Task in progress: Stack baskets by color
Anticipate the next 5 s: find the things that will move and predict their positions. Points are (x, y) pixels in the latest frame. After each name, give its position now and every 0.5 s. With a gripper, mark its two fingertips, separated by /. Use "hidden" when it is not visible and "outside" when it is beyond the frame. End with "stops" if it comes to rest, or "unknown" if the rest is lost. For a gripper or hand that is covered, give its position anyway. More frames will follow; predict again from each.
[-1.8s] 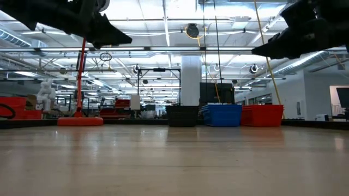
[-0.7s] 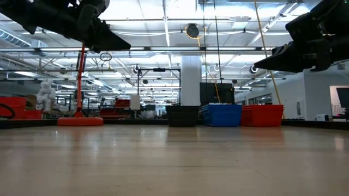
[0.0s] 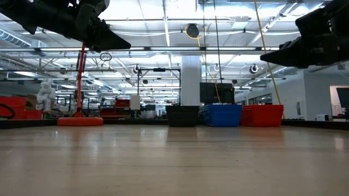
robot's left gripper: (131, 46)/(131, 46) (131, 44)/(131, 44) (129, 39)/(129, 39) (110, 33)/(110, 33) (97, 47)/(97, 47) (92, 49)/(92, 49) (84, 30)/(84, 30) (82, 39)/(82, 39) (81, 44)/(81, 44) stops
robot's right gripper: (262, 59)/(262, 59) (270, 54)/(270, 54) (272, 54)/(272, 54) (273, 56)/(273, 56) (272, 56)/(272, 56) (271, 49)/(271, 49) (271, 44)/(271, 44) stops

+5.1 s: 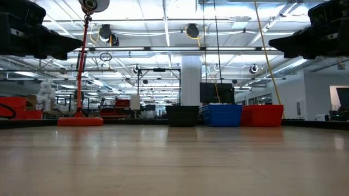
robot's right gripper: (271, 44)/(271, 44) (271, 44)/(271, 44) (279, 46)/(279, 46) (281, 43)/(281, 43) (277, 52)/(277, 52) stops

